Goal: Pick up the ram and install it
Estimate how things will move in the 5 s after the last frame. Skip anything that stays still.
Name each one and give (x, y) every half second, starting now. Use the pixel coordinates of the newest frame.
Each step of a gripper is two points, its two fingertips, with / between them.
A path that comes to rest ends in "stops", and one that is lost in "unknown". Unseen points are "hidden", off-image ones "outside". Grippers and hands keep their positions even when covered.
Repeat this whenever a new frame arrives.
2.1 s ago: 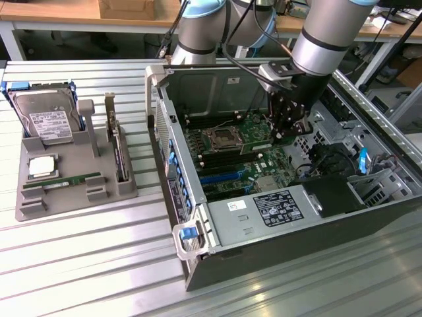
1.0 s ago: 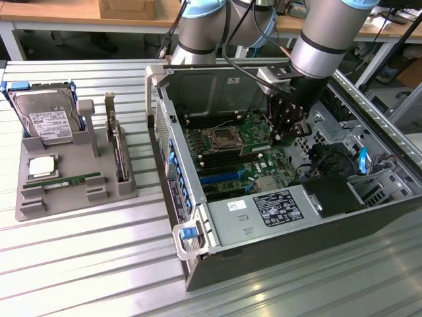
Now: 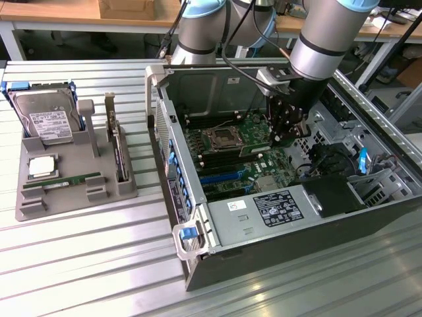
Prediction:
green RAM stick: (266, 147) (266, 147) (266, 148) (265, 148) (263, 149) (260, 150) (258, 151) (256, 152) (251, 153) (247, 154) (242, 155)
gripper: (272, 143)/(272, 144) (271, 143)/(272, 144) (271, 144)/(271, 145) (271, 145)/(271, 145) (270, 145)/(271, 146) (270, 145)/(270, 146) (267, 146)/(267, 147) (261, 147)/(261, 148) (258, 148)/(259, 149) (252, 149)/(252, 150) (248, 150)/(248, 150)

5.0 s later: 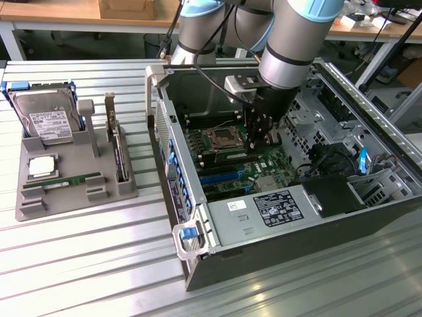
green RAM stick: (242, 155) (240, 155) (238, 154) (236, 152) (235, 153) (234, 153) (233, 154) (232, 156) stops
gripper: (248, 150)/(248, 150) (245, 150)/(246, 151) (243, 149)/(243, 150) (241, 148)/(242, 148) (240, 148)/(241, 148) (239, 148)/(240, 149) (238, 149)/(239, 150) (238, 151)/(238, 152) stops

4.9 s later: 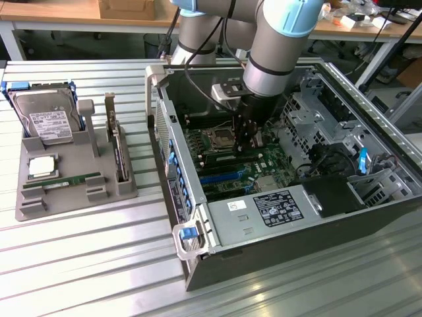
gripper: (237, 152)/(237, 153) (237, 153)/(237, 153) (236, 150)/(238, 153) (237, 148)/(237, 148) (244, 147)/(244, 147) (256, 145)/(256, 146) (265, 144)/(265, 144) (270, 141)/(270, 141) (274, 135)/(274, 135) stops

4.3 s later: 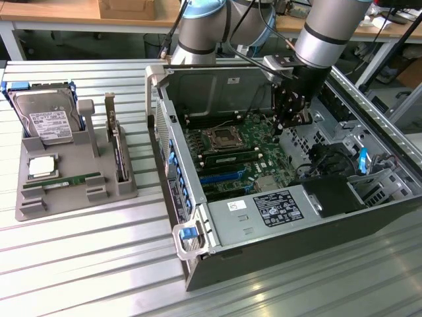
gripper: (275, 132)/(275, 132) (275, 132)/(275, 132) (271, 133)/(271, 133) (265, 137)/(265, 137) (263, 141)/(263, 141) (261, 144)/(261, 144) (259, 147)/(259, 147) (258, 149)/(258, 149) (259, 148)/(259, 148) (257, 146)/(257, 146) (246, 147)/(246, 148)

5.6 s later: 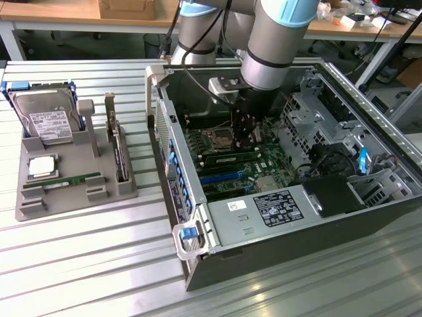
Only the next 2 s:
gripper: (234, 149)/(234, 149) (222, 151)/(222, 151) (218, 152)/(218, 152) (215, 154)/(215, 154) (214, 156)/(214, 156)

